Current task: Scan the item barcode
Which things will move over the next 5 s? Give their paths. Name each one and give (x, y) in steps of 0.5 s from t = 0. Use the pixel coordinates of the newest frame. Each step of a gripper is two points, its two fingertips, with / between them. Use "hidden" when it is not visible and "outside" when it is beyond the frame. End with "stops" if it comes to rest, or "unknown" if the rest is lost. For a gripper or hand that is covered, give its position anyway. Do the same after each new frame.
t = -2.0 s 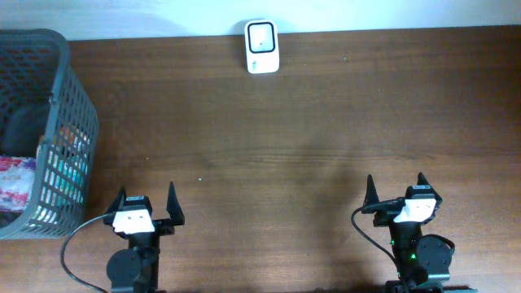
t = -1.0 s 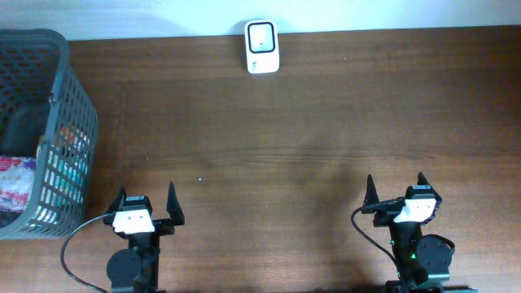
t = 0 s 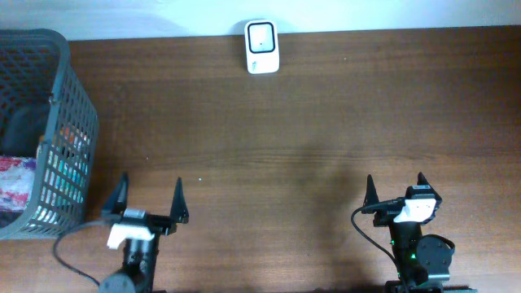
white tube with gold cap: hidden hidden hidden hidden hidden hidden hidden (11, 138) (21, 58) (218, 91) (277, 112)
robot's left gripper: (130, 173)/(178, 178) (117, 175)/(174, 186) (48, 55)/(118, 53) outside outside/(7, 155) (15, 167)/(48, 157) (45, 177)/(61, 173) (15, 128)/(16, 128) outside (236, 55)/(237, 55) (306, 123)/(307, 123)

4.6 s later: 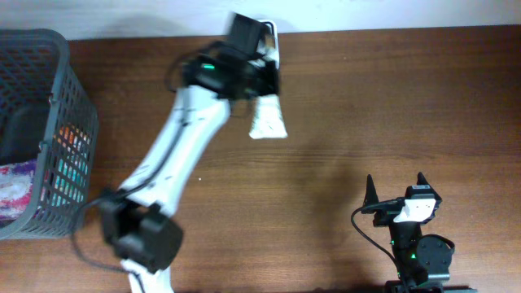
white tube with gold cap: (267, 103) (279, 114) (291, 126) (303, 138) stops
red and purple packet: (13, 190) (13, 189) (13, 188) (13, 187) (9, 163) (4, 138) (0, 114) (114, 58) (232, 97) (263, 129) (267, 134)
robot's left gripper: (266, 76)/(267, 76) (303, 128)/(313, 127) (240, 53)/(261, 49) outside (4, 168)/(30, 136) (31, 178)/(39, 169) outside (107, 6)/(107, 6) (254, 114)/(254, 114) (261, 127)/(281, 134) outside/(37, 21)

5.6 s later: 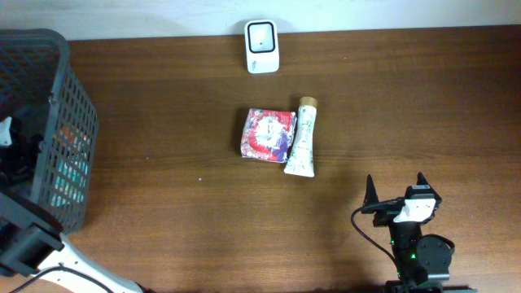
small teal tissue pack: (67, 176) (67, 176) (67, 111) (68, 46) (197, 100) (225, 120) stops
mint green wipes packet: hidden hidden hidden (38, 123) (38, 123) (38, 123) (38, 123) (38, 123) (39, 122) (58, 96) (89, 54)
robot's left gripper: (40, 174)/(65, 155) (66, 175)/(68, 174) outside (3, 17)/(4, 16) (206, 86)/(208, 86) (213, 113)/(240, 114) outside/(28, 13) outside/(25, 110) (22, 134)/(52, 120) (44, 134)/(55, 129) outside

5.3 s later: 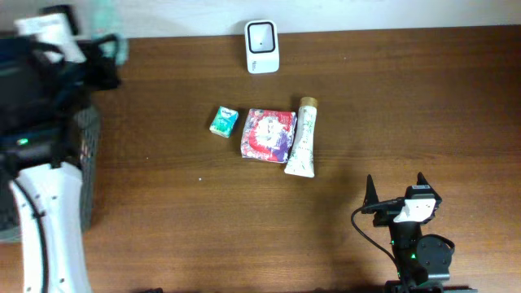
mint green wipes packet: (107, 29) (145, 70) (182, 111) (197, 127) stops
small orange tissue pack: (75, 147) (75, 147) (75, 147) (75, 147) (75, 149) (27, 120) (78, 126) (157, 143) (220, 156) stops
robot's left gripper: (112, 42)/(114, 41) (188, 120)/(190, 120) (131, 51)/(169, 46) outside/(18, 129) (63, 161)/(85, 145) (40, 129)/(40, 129) (14, 42)/(14, 42) (224, 126)/(224, 126) (196, 119)/(226, 120) (154, 87)/(203, 92) (154, 87)/(203, 92)
robot's right gripper: (371, 177)/(414, 174) (371, 177)/(414, 174) (371, 177)/(414, 174) (371, 177)/(414, 174) (371, 177)/(414, 174) (371, 177)/(414, 174) (371, 177)/(414, 174) (371, 177)/(414, 174) (371, 177)/(414, 174) (371, 177)/(414, 174) (367, 198)/(417, 169)

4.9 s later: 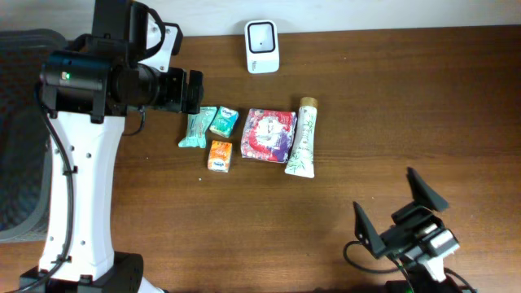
white tube with gold cap: (303, 138) (304, 138) (309, 138) (314, 138) (323, 138) (347, 133) (361, 131) stops
red and purple packet: (268, 135) (268, 135) (268, 135) (268, 135) (268, 135) (268, 135) (268, 135) (277, 132) (309, 121) (290, 132) (274, 130)
robot's right gripper: (355, 201)/(401, 170) (337, 107)/(372, 88) (275, 111)/(304, 115) (278, 128)/(296, 132) (309, 133)/(325, 135) (322, 123)/(325, 123) (330, 117)/(346, 119) (274, 136)/(291, 140) (335, 121)/(336, 120) (244, 119)/(278, 113) (285, 120)/(307, 124)

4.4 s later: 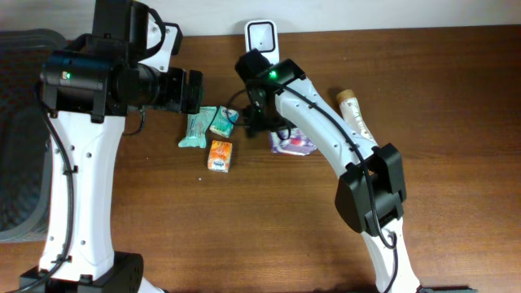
red and purple packet: (293, 132) (276, 132) (268, 122) (287, 128) (307, 135) (326, 141) (276, 139) (260, 95) (260, 48) (283, 65) (284, 63)
robot's right gripper: (254, 132)/(283, 125) (292, 115)/(317, 119) (277, 120)/(277, 120) (293, 54)/(293, 54) (287, 64)/(288, 64) (330, 130)/(334, 129) (274, 101)/(304, 99) (281, 133)/(281, 133) (269, 34)/(269, 34) (282, 40)/(311, 43) (294, 68)/(299, 67)

